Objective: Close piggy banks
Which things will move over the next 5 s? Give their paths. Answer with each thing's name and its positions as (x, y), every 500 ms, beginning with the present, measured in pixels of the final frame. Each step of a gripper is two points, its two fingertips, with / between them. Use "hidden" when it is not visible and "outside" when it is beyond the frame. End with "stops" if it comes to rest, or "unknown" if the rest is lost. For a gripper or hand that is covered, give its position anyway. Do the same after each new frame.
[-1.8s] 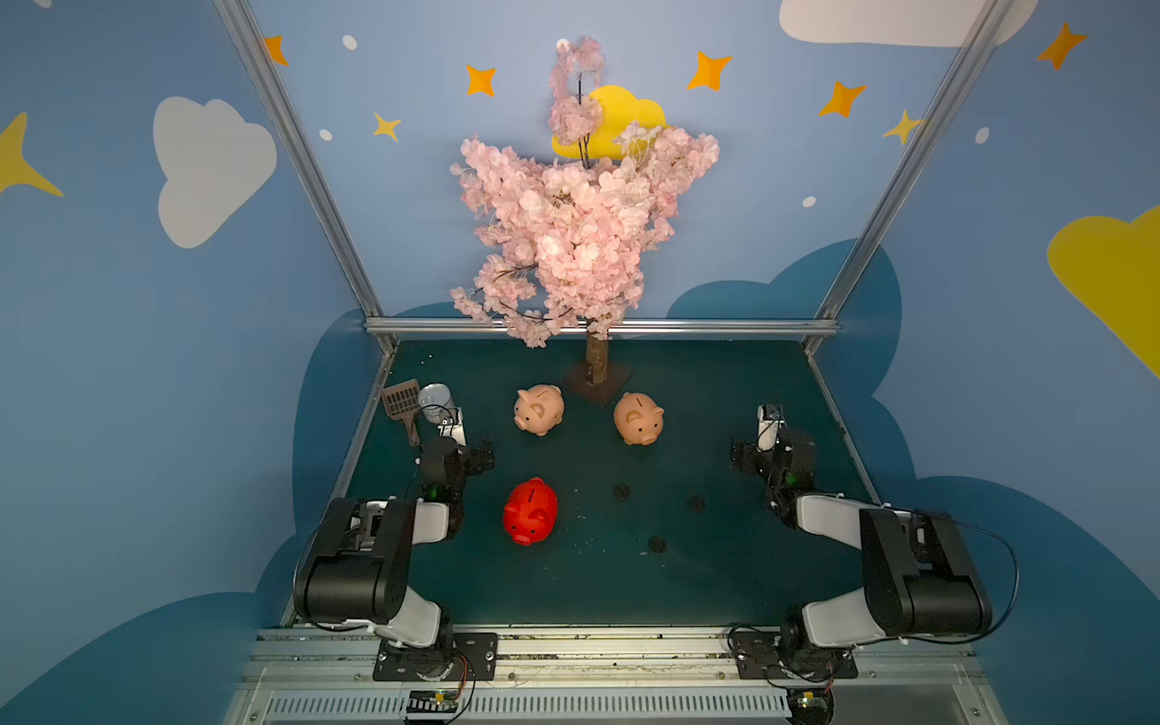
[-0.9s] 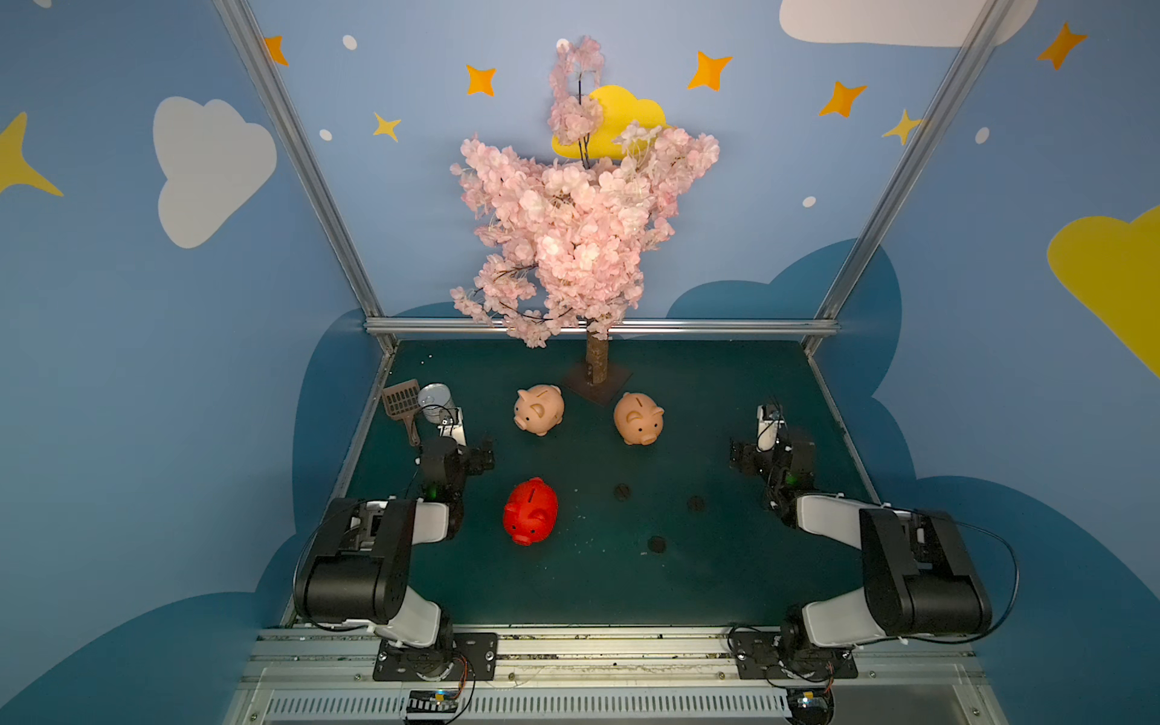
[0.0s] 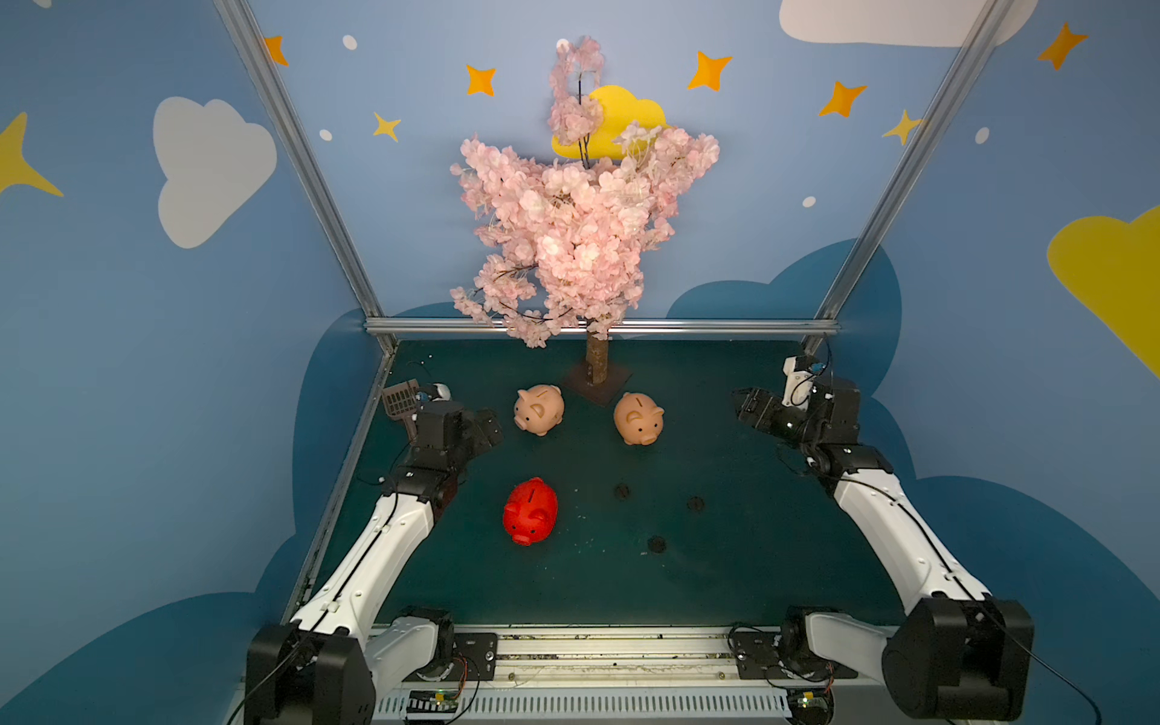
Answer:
red piggy bank: (531, 511) (531, 511) (531, 511) (531, 511) (531, 511) (531, 511) (534, 510) (543, 508) (560, 504) stops
left gripper: (497, 415)/(500, 435) (516, 451)/(518, 479) (536, 488)/(535, 522) (549, 498)/(543, 535) (556, 501)/(546, 538) (556, 502)/(545, 539) (552, 501)/(543, 539) (555, 498)/(548, 534) (565, 491)/(558, 521) (562, 486)/(555, 509) (556, 481)/(551, 502)
right gripper: (743, 393)/(738, 415) (723, 397)/(718, 418) (702, 400)/(698, 420) (691, 403)/(689, 424) (687, 405)/(685, 427) (687, 407)/(685, 429) (686, 409)/(684, 431) (685, 416)/(683, 437) (690, 432)/(688, 453) (691, 440)/(690, 462) (690, 444)/(689, 466)

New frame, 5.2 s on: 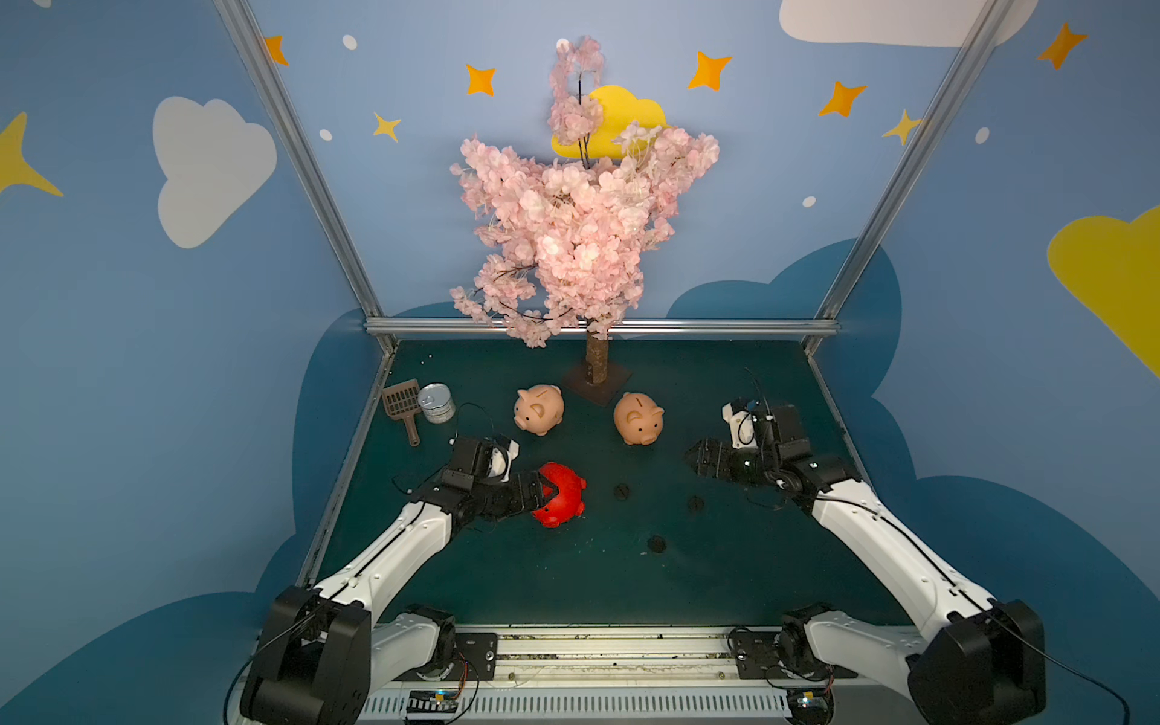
red piggy bank: (556, 495) (553, 495) (552, 490) (549, 483) (533, 482) stops
left gripper: (553, 478)/(549, 500) (549, 477)/(547, 498) (549, 472)/(546, 493) (547, 464)/(546, 485) (538, 464)/(537, 488) stops
right gripper: (689, 446)/(689, 468) (687, 451)/(687, 473) (688, 474)/(691, 493) (687, 488)/(692, 505) (685, 491)/(692, 506) (687, 493)/(696, 507) (689, 495)/(698, 507) (689, 497)/(699, 507) (690, 498)/(698, 506) (690, 495)/(697, 502) (689, 487)/(695, 494)

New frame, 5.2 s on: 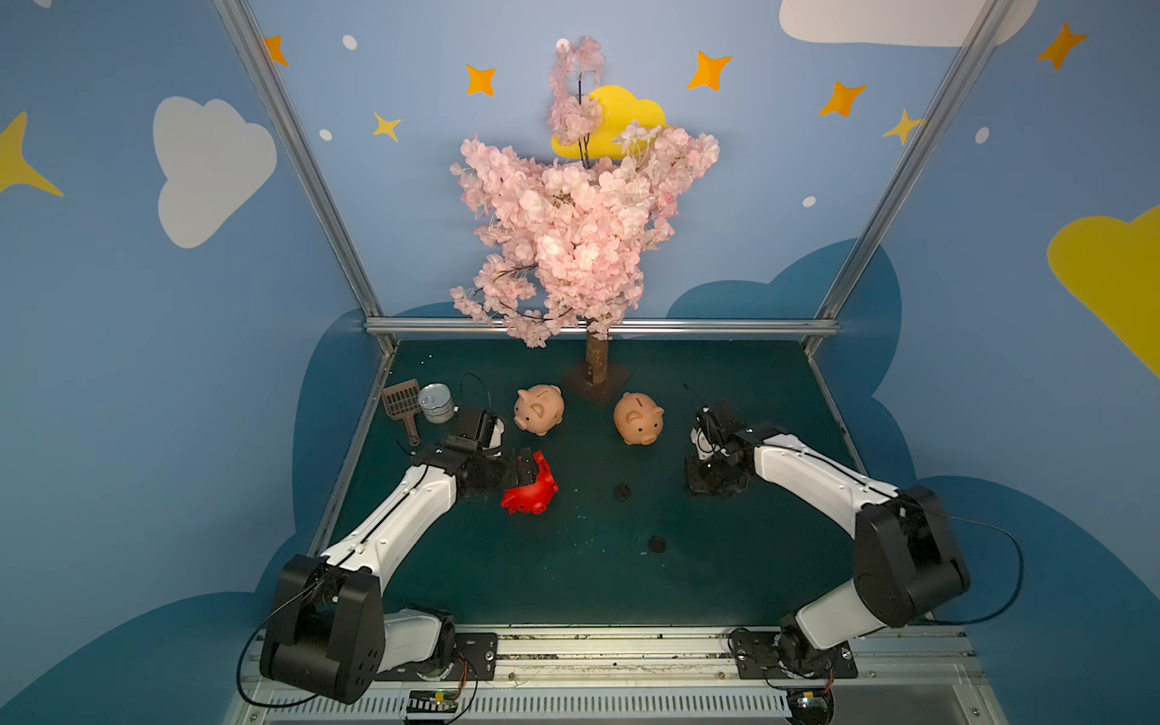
red piggy bank: (529, 484) (528, 484) (528, 484) (529, 484) (530, 485) (534, 488) (543, 492) (561, 505) stops
black round plug: (692, 489) (679, 474) (666, 465) (655, 469) (647, 472) (643, 473) (639, 476) (635, 484) stops
left gripper: (535, 460)/(533, 482) (536, 462)/(533, 482) (537, 463)/(533, 481) (542, 467)/(536, 476) (548, 472)/(541, 476) (554, 477)/(547, 482) (563, 479)/(555, 484) (577, 490)/(568, 495) (578, 494)/(569, 501) stops
right gripper: (689, 484)/(694, 491) (679, 469)/(681, 478) (667, 461)/(667, 470) (657, 465)/(657, 474) (649, 468)/(649, 477) (645, 470)/(645, 479) (641, 472)/(641, 481) (637, 480)/(637, 489) stops

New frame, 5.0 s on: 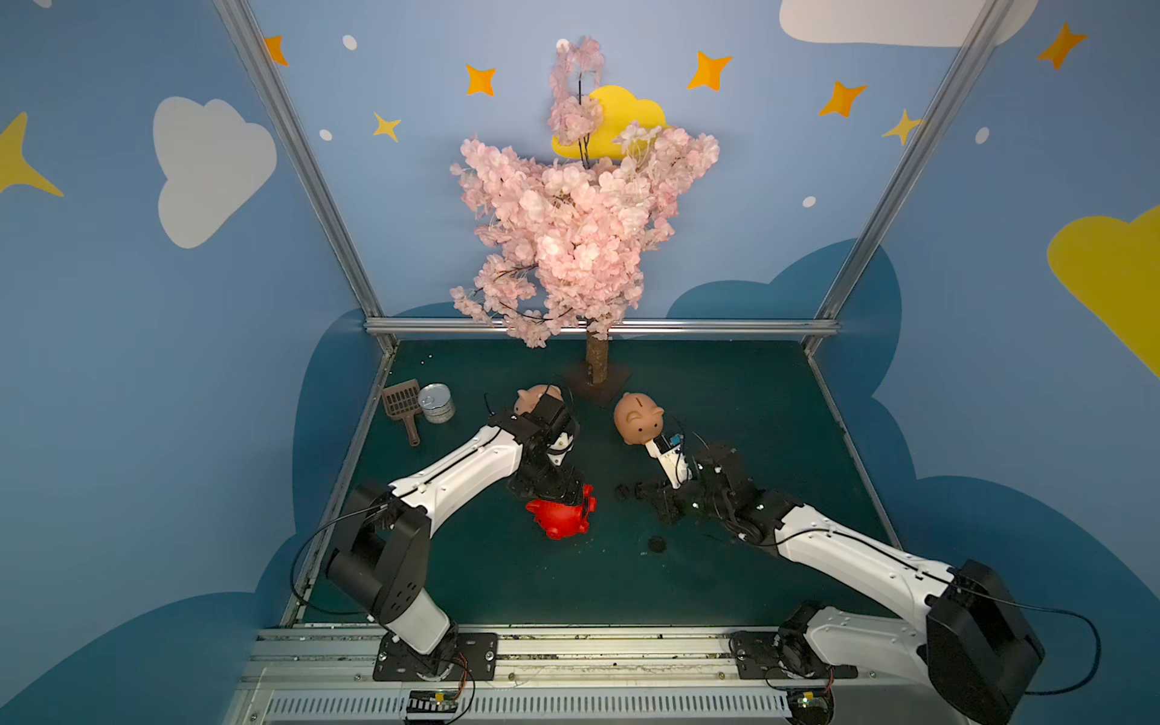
black round plug: (636, 491) (613, 507) (607, 506) (601, 504) (596, 502) (592, 502) stops
right gripper: (638, 488)/(638, 497) (614, 502)/(614, 511) (609, 500)/(609, 509) (603, 498)/(603, 507) (597, 497)/(597, 506) (594, 497)/(594, 506) (592, 497)/(592, 506) stops

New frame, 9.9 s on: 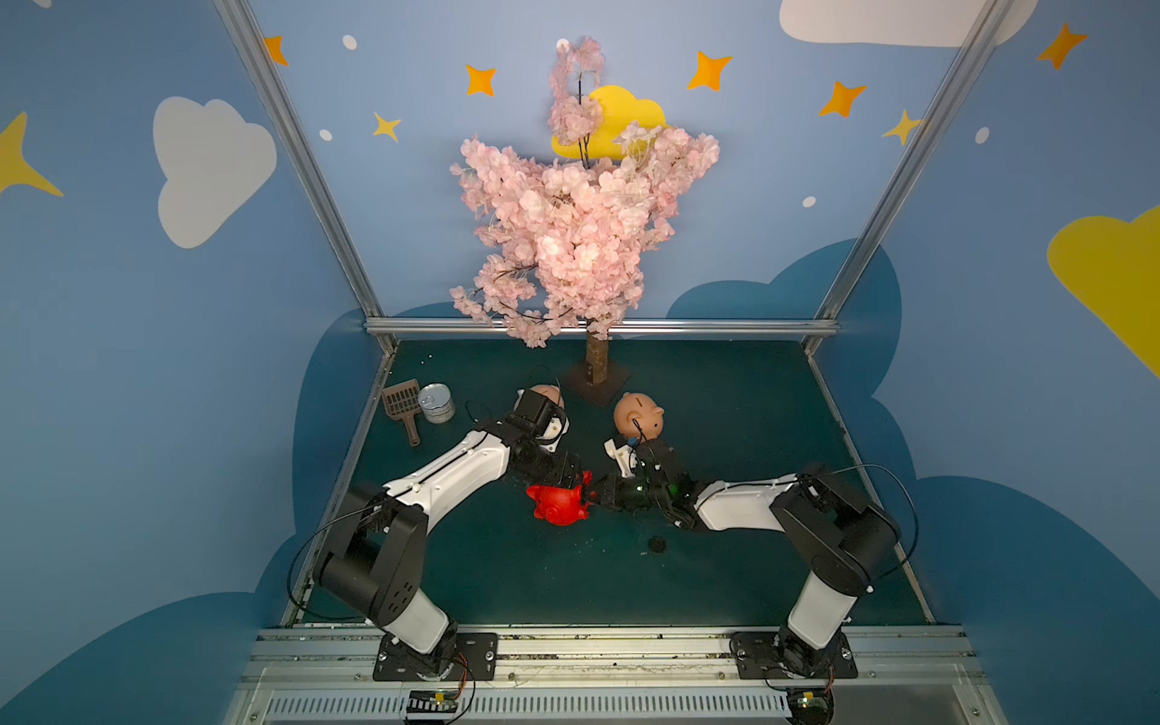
red piggy bank: (560, 497) (560, 497) (562, 509) (562, 515) (562, 517) (560, 515) (558, 512) (562, 507) (569, 489) (574, 466) (579, 443)
left gripper: (578, 484)/(569, 489) (578, 484)/(569, 489) (583, 496)/(572, 503) (586, 500)/(571, 506) (589, 506)/(565, 517) (587, 506)/(560, 515) (588, 503)/(558, 511) (592, 498)/(560, 505) (598, 479)/(567, 486) (602, 455)/(571, 460) (606, 430)/(576, 434)
right gripper: (587, 489)/(589, 504) (589, 489)/(591, 504) (600, 489)/(603, 504) (621, 478)/(624, 494) (642, 460)/(643, 480) (642, 451)/(643, 471) (643, 449)/(645, 469) (645, 449)/(647, 469) (649, 450)/(651, 470) (654, 452)/(655, 472) (659, 454)/(659, 474)

